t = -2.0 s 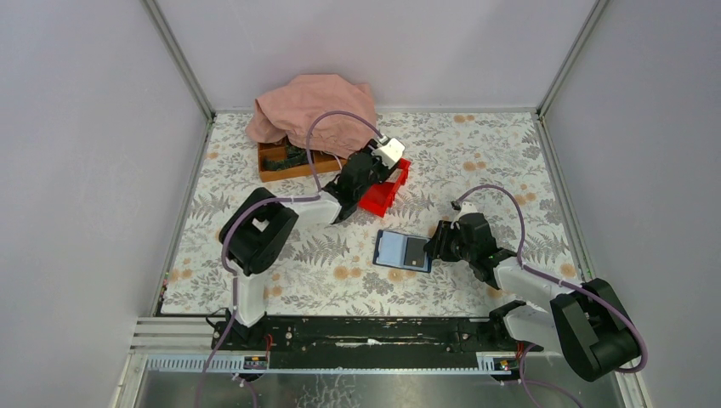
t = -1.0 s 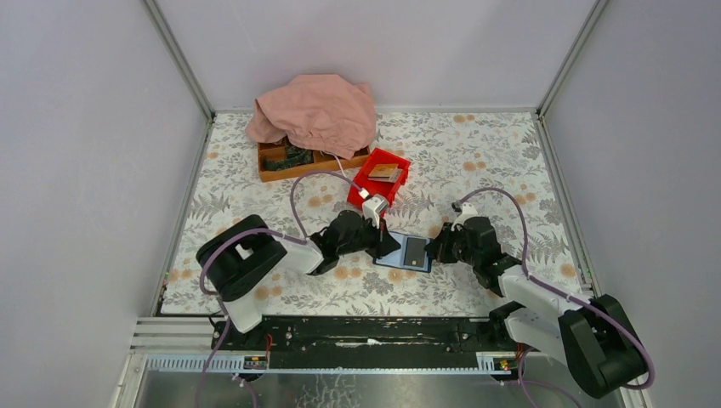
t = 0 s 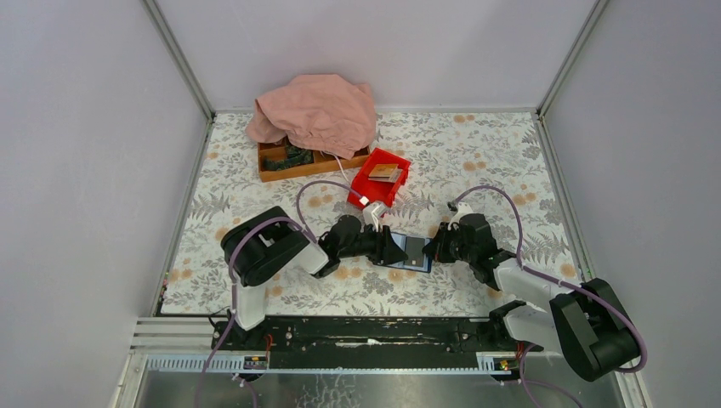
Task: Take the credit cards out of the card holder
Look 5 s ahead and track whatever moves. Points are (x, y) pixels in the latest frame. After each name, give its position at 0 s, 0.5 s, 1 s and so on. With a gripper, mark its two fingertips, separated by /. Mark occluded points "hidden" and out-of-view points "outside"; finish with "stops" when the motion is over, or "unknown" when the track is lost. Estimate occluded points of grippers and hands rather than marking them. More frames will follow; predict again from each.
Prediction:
robot's left gripper: (401, 253)/(408, 255) (405, 252)/(411, 254) (408, 253)/(412, 254) (408, 251)/(411, 250) (409, 248)/(413, 247) (414, 246)/(419, 244) (418, 251)/(422, 249) (414, 248)/(418, 246) (416, 248)/(420, 246) (420, 247)/(423, 244) (423, 247)/(426, 244)

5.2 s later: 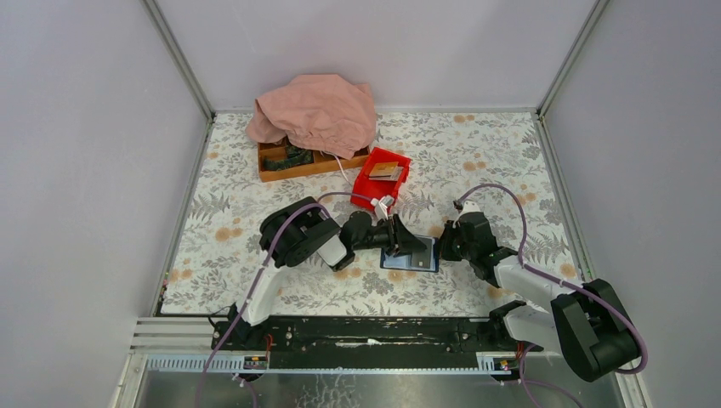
black credit card: (421, 252) (414, 252) (412, 252) (410, 251) (405, 248) (398, 242) (390, 231) (389, 229) (390, 227) (394, 230) (395, 232)
robot's left gripper: (422, 247)/(424, 244) (408, 248)/(410, 245) (404, 249)/(404, 248) (403, 250)/(403, 250) (391, 253)/(391, 253) (391, 243)/(391, 243) (380, 230)/(380, 230) (380, 227)/(380, 227) (380, 227)/(380, 227) (385, 228)/(385, 228) (387, 231)/(387, 231)
robot's right gripper: (434, 247)/(434, 247) (433, 246)/(433, 246) (433, 246)/(433, 246) (433, 246)/(433, 246) (433, 246)/(433, 246) (433, 246)/(433, 246) (424, 239)/(428, 238) (407, 242)/(412, 239) (403, 243)/(406, 240) stops

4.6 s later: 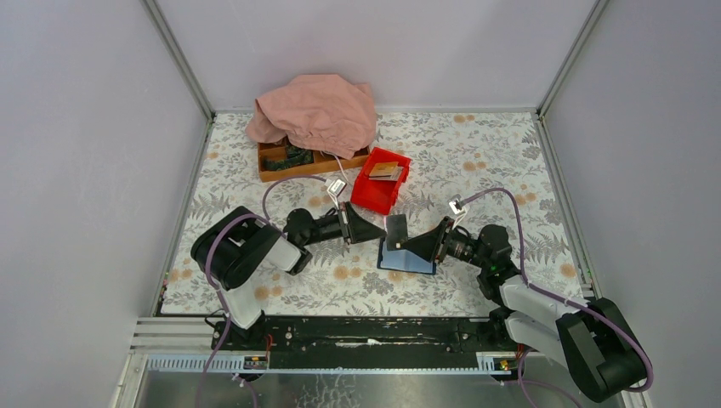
black credit card: (395, 231) (395, 232) (393, 240) (392, 242) (385, 211) (373, 159) (375, 162) (379, 164) (384, 167) stops
robot's left gripper: (387, 230)/(387, 230) (387, 231)/(387, 231) (388, 228)/(388, 228) (385, 224)/(385, 224) (376, 208)/(376, 208) (362, 145)/(362, 145) (374, 156)/(374, 156) (376, 157)/(376, 157) (381, 152)/(381, 152) (380, 157)/(382, 159) (375, 157)/(381, 162)
robot's right gripper: (403, 243)/(405, 241) (404, 243)/(404, 243) (402, 251)/(402, 251) (401, 253)/(401, 253) (406, 242)/(410, 238) (413, 242)/(420, 240) stops

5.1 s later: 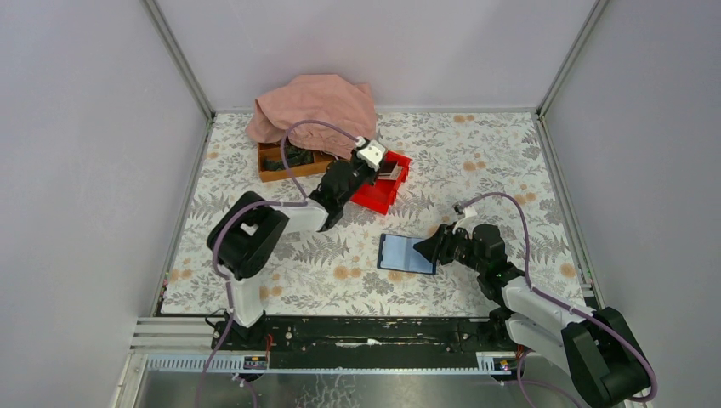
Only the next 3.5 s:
robot's left gripper: (377, 151)/(384, 155) (402, 179)/(402, 179) (397, 242)/(397, 242) (391, 256)/(391, 256) (388, 241)/(389, 242) (327, 201)/(354, 206) (312, 213)/(339, 213) (313, 219)/(339, 218)
robot's right gripper: (414, 245)/(421, 243) (420, 242)/(429, 242) (427, 251)/(428, 251) (420, 248)/(421, 249) (409, 236)/(415, 236) (398, 215)/(409, 215) (419, 218)/(433, 217) (420, 216)/(433, 215)

